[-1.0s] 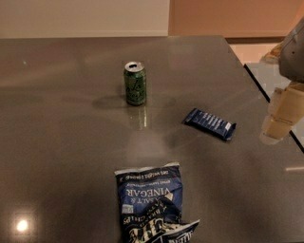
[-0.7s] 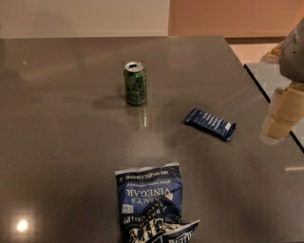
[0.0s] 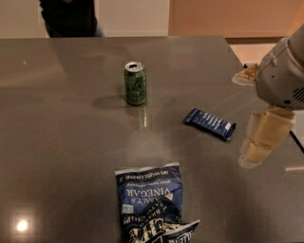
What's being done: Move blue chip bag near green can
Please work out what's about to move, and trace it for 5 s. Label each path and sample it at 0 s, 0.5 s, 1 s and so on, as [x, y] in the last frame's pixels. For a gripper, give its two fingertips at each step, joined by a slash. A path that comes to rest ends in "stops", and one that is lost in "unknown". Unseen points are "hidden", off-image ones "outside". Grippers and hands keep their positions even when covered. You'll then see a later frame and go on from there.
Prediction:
blue chip bag: [153, 207] [153, 207] [153, 207] [152, 207] [151, 207] [149, 206] [148, 197] [148, 179] [144, 145] [142, 125] [141, 119]
robot gripper: [233, 80]/[246, 165] [205, 106]/[221, 197] [181, 130]/[200, 229] [166, 148]/[185, 241] [158, 162]/[178, 241] [153, 180]/[166, 241] [152, 187]/[157, 225] [151, 174]/[153, 193] [148, 138]/[148, 150] [145, 117]/[145, 128] [145, 110]/[144, 120]

